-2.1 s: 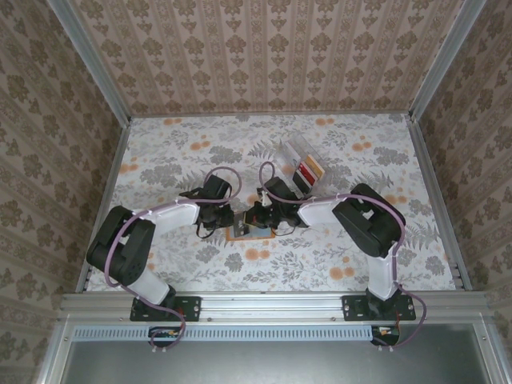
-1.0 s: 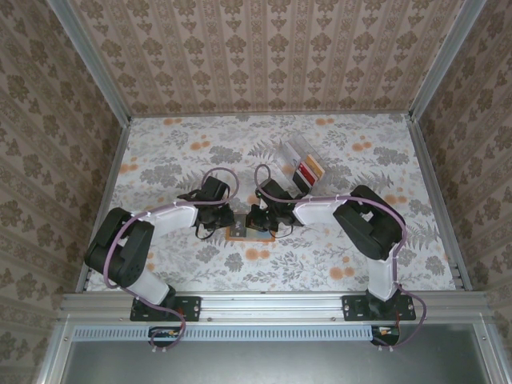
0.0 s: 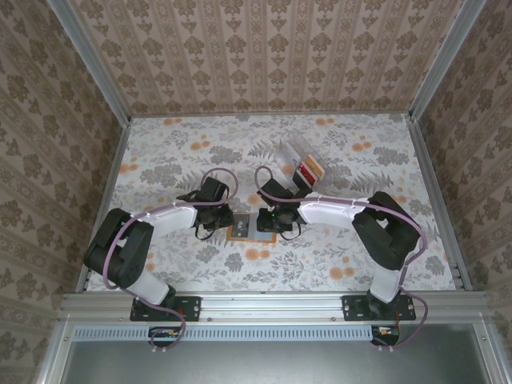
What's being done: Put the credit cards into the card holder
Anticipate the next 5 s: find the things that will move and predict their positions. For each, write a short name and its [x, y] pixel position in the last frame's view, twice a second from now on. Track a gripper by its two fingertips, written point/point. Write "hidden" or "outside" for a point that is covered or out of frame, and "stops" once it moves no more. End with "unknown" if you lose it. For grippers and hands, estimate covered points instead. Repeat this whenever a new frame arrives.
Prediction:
red VIP card: [306, 175] [306, 175] [306, 175] hidden hidden hidden hidden hidden [271, 189] [260, 182] [259, 186]
robot's left gripper: [226, 222]/[230, 220] [224, 208]/[235, 205] [227, 202]/[239, 199] [228, 202]/[240, 200] [228, 203]/[240, 201] [228, 204]/[241, 201] [228, 204]/[240, 201] [235, 196]/[248, 189] [250, 186]/[259, 178] [255, 185]/[259, 180] [254, 188]/[257, 185]
robot's right gripper: [261, 227]/[267, 228] [296, 176]/[307, 175] [304, 174]/[313, 172] [307, 177]/[315, 172] [310, 173]/[317, 167] [312, 170]/[314, 168] [310, 167]/[310, 167] [301, 175]/[302, 175] [275, 191]/[275, 191] [266, 185]/[266, 185] [265, 189]/[265, 189]

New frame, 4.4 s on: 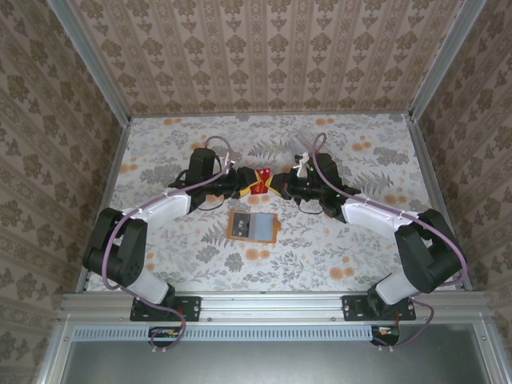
red VIP card: [260, 182] [259, 185] [258, 189] [256, 188] [254, 192] [250, 203] [247, 215] [248, 221] [251, 223] [253, 223] [255, 222]
robot's left gripper: [254, 186]/[260, 180] [255, 187]/[257, 184] [250, 185]/[253, 182] [250, 189]/[253, 185] [249, 188]/[249, 188] [240, 207]/[240, 207] [239, 213]/[239, 213] [242, 218]/[242, 218] [246, 222]/[246, 222] [249, 220]/[250, 220] [252, 220]/[252, 220]
robot's right gripper: [267, 184]/[267, 184] [266, 188]/[266, 188] [264, 191]/[264, 191] [262, 189]/[262, 189] [262, 192]/[263, 194] [253, 212]/[258, 213] [275, 223]/[280, 224] [286, 230]/[290, 230] stops

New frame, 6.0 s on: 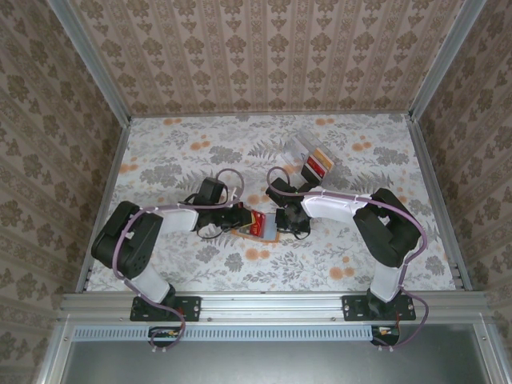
robot's right gripper: [286, 230]/[290, 231] [286, 230]/[290, 231] [278, 224]/[287, 225] [273, 222]/[275, 222] [273, 222]/[274, 222] [273, 222]/[274, 222] [273, 222]/[274, 222] [272, 222]/[277, 223] [275, 223]/[279, 224] [284, 227]/[287, 228] [281, 228]/[283, 228]

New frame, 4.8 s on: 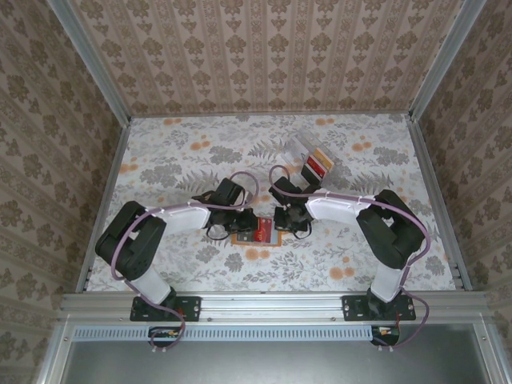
clear plastic card rack: [310, 159] [310, 159] [310, 159] [310, 160] [310, 160] [310, 161] [299, 163] [289, 165] [286, 166] [286, 166] [278, 173]
robot's left gripper: [255, 228]/[257, 227] [258, 229]/[261, 228] [259, 229]/[263, 228] [248, 224]/[258, 221] [233, 195]/[249, 190] [233, 185]/[251, 181] stops
robot's right gripper: [281, 228]/[284, 228] [281, 228]/[283, 228] [281, 228]/[283, 228] [279, 226]/[283, 227] [310, 153]/[325, 159] [324, 148]/[339, 155] [307, 153]/[320, 161] [292, 161]/[303, 166] [297, 164]/[303, 166] [300, 165]/[302, 165] [294, 169]/[295, 169]

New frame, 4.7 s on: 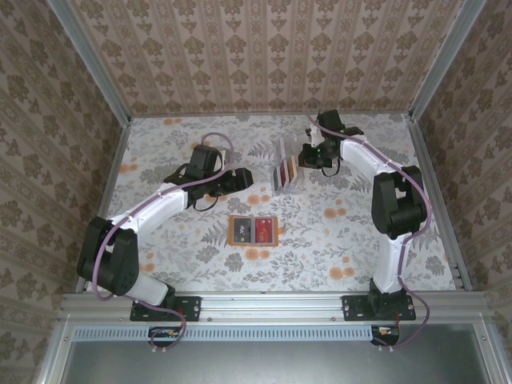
clear plastic card rack: [286, 166] [272, 177] [271, 178] [271, 178] [271, 178] [271, 178] [273, 178] [276, 176] [278, 175] [280, 173] [280, 171]
robot's left gripper: [232, 186]/[250, 180] [232, 186]/[250, 180] [231, 186]/[250, 180] [221, 189]/[240, 182] [220, 191]/[238, 183] [220, 191]/[238, 183] [220, 191]/[238, 183] [220, 191]/[239, 183] [220, 191]/[239, 184] [218, 198]/[237, 190] [219, 220]/[236, 214]
robot's right gripper: [300, 165]/[301, 165] [288, 174]/[290, 173] [286, 166]/[298, 163] [277, 177]/[288, 172] [279, 180]/[289, 174] [282, 177]/[290, 172] [285, 175]/[288, 173] [285, 173]/[287, 172] [284, 170]/[284, 170] [285, 188]/[286, 188] [275, 214]/[275, 214]

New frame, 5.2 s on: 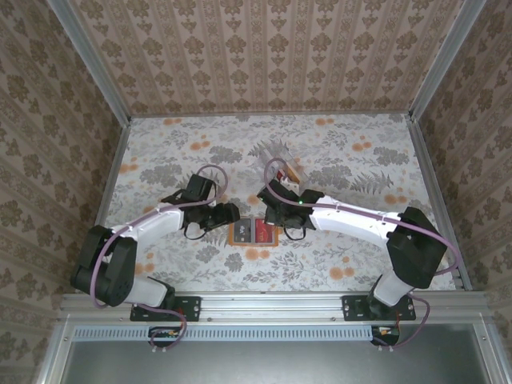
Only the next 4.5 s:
robot's left gripper: [222, 223]/[237, 218] [227, 226]/[237, 222] [229, 227]/[236, 225] stops

